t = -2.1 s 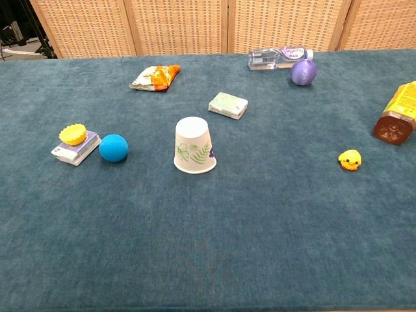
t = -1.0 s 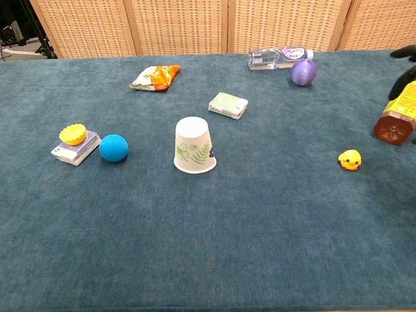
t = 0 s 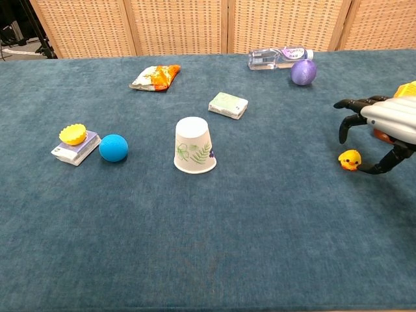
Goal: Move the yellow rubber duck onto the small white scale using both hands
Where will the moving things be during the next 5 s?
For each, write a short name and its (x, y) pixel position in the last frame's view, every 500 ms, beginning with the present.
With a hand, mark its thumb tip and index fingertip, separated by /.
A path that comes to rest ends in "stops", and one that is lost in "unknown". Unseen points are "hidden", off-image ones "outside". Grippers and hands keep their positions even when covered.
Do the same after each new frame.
yellow rubber duck: (350, 160) (350, 160) (345, 156) (303, 156) (209, 199) (164, 224) (165, 227) (164, 226) stops
right robot hand: (359, 167)/(342, 142) (356, 169)/(346, 151) (350, 164)/(340, 147) (312, 164)/(297, 145) (221, 207)/(198, 189) (176, 230)/(155, 216) (175, 230)/(150, 217) (176, 214)/(139, 200) (218, 132)/(172, 109) outside outside

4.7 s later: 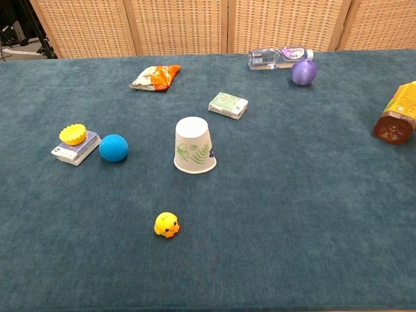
yellow rubber duck: (167, 225) (167, 225) (167, 225) (167, 225) (167, 225) (162, 225) (153, 212) (102, 133) (75, 107) (72, 121) (68, 125)
left robot hand: outside (18, 224)/(103, 139) (87, 257)/(167, 183) (133, 242)/(177, 203) (145, 240)/(181, 209) (151, 236)/(175, 217) (143, 222)/(165, 204) (95, 143)/(113, 125) (70, 116)/(85, 101) (66, 129)/(81, 115) (63, 132)/(77, 119)

